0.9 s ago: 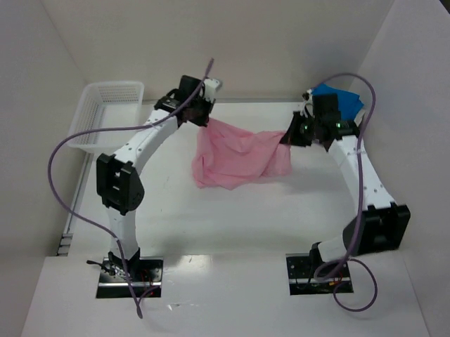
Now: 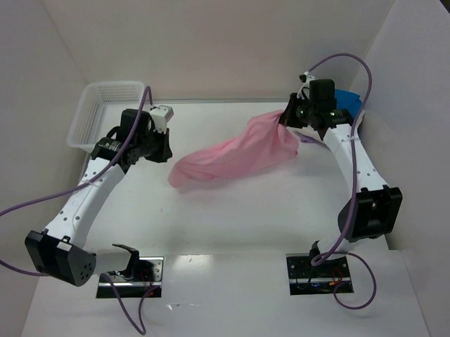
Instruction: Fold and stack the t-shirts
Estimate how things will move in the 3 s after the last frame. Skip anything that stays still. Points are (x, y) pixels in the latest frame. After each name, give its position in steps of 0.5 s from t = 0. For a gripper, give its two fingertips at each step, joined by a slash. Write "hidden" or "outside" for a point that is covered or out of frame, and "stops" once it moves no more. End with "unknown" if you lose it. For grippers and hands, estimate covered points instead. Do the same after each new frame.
pink t-shirt: (241, 151) (245, 164) (246, 168) stops
left gripper: (165, 161)/(171, 157) (183, 166)/(192, 165) (212, 156)/(221, 159) (231, 150)/(240, 154) (243, 155)/(252, 159) (246, 156)/(252, 159) (248, 159)/(251, 159)
right gripper: (279, 122)/(281, 124) (281, 146)/(284, 148) (283, 161)/(285, 164) (281, 173)/(284, 175) stops

